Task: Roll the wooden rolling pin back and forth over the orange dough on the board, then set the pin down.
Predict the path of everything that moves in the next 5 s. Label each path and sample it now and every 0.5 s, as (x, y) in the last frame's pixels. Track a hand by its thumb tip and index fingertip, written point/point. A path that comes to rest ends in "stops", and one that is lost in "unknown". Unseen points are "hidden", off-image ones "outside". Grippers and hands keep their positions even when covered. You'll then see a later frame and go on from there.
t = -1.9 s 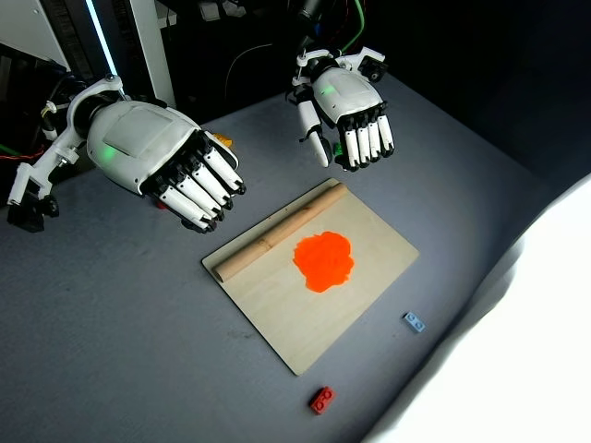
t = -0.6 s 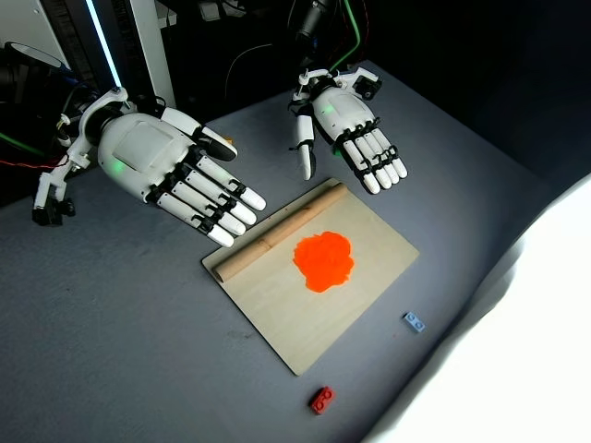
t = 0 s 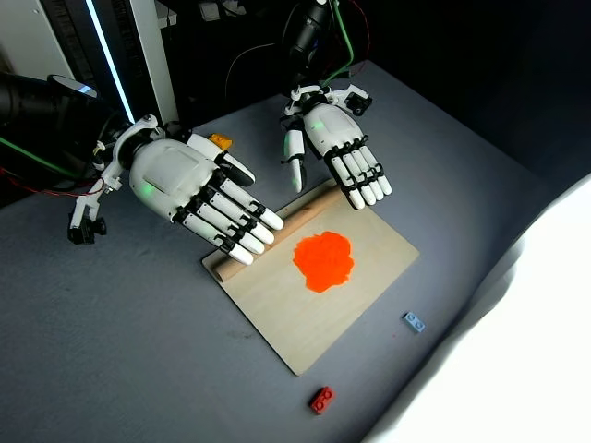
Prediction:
wooden rolling pin: (281, 232) (281, 232) (281, 232) (281, 232) (282, 231) (283, 232) (286, 240) (289, 245) (293, 248) (296, 253) (301, 258)
left robot hand: (253, 182)/(281, 227) (259, 196)/(286, 237) (263, 207)/(290, 247) (267, 215)/(294, 255) (269, 213)/(296, 252) (270, 221)/(297, 260) (272, 230)/(299, 269) (276, 238)/(303, 280) (281, 245)/(307, 286) (287, 246)/(315, 288) (292, 246)/(320, 290)
right robot hand: (299, 191)/(360, 208) (310, 197)/(368, 213) (308, 200)/(362, 218) (306, 203)/(358, 223) (306, 206)/(358, 228) (306, 208)/(359, 230) (305, 211)/(359, 232) (311, 215)/(366, 236) (315, 220)/(369, 241) (320, 223)/(376, 245) (322, 229)/(379, 250)

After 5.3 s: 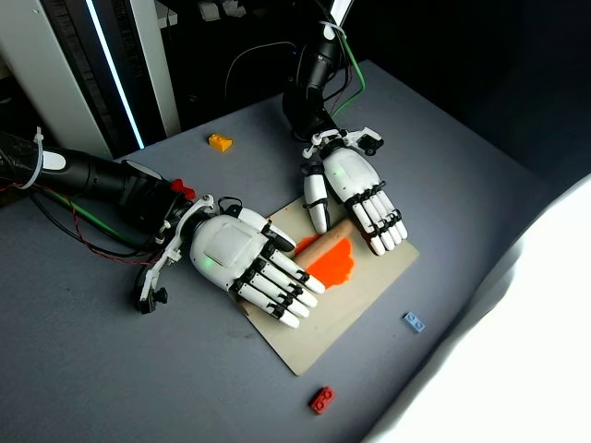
wooden rolling pin: (304, 261) (308, 265) (313, 270) (317, 275) (319, 280) (322, 284) (324, 289) (327, 293) (329, 296) stops
left robot hand: (295, 246)/(323, 291) (301, 250)/(331, 295) (307, 255)/(338, 301) (313, 261)/(344, 308) (317, 266)/(348, 314) (321, 271)/(353, 319) (324, 275)/(356, 324) (325, 278)/(358, 328) (326, 280)/(358, 330) (326, 281)/(358, 333) (324, 279)/(353, 329)
right robot hand: (322, 233)/(380, 254) (324, 237)/(384, 258) (328, 241)/(389, 264) (332, 246)/(394, 269) (335, 251)/(398, 273) (338, 255)/(401, 277) (340, 258)/(403, 281) (342, 262)/(405, 285) (344, 266)/(408, 289) stops

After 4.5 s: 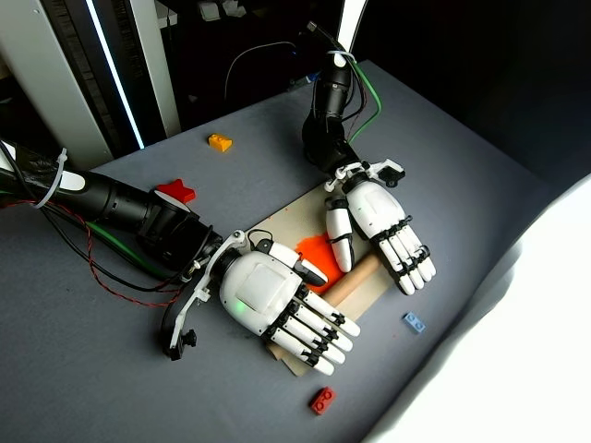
wooden rolling pin: (331, 300) (330, 298) (328, 297) (325, 295) (322, 293) (318, 286) (312, 279) (306, 274) (299, 268) (293, 263) (287, 258)
left robot hand: (326, 281)/(358, 333) (324, 279)/(353, 329) (323, 276)/(348, 325) (321, 273)/(344, 321) (316, 269)/(339, 317) (308, 263)/(332, 311) (301, 257)/(325, 304) (295, 251)/(319, 297) (288, 245)/(313, 290) (283, 241)/(308, 284) (279, 237)/(305, 280)
right robot hand: (346, 270)/(410, 293) (347, 268)/(406, 293) (348, 266)/(403, 292) (348, 264)/(399, 290) (342, 254)/(391, 281) (334, 241)/(383, 269) (333, 233)/(381, 260) (332, 226)/(379, 252) (329, 220)/(375, 247) (323, 215)/(369, 242) (315, 208)/(361, 235)

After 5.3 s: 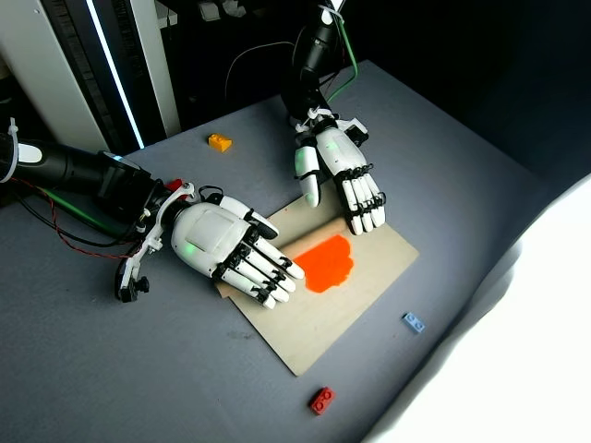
wooden rolling pin: (284, 256) (264, 253) (251, 257) stops
left robot hand: (277, 234)/(303, 276) (273, 229)/(297, 271) (272, 227)/(295, 268) (272, 227)/(296, 267) (275, 226)/(300, 267) (278, 226)/(305, 267) (282, 225)/(311, 268) (284, 225)/(313, 272) (286, 225)/(316, 276) (285, 228)/(315, 282) (279, 233)/(303, 286)
right robot hand: (313, 206)/(358, 234) (298, 201)/(341, 234) (286, 199)/(324, 234) (291, 200)/(331, 234) (298, 199)/(338, 234) (300, 198)/(341, 232) (303, 194)/(347, 227) (306, 189)/(355, 222) (308, 184)/(363, 217) (304, 174)/(357, 210) (302, 157)/(344, 194)

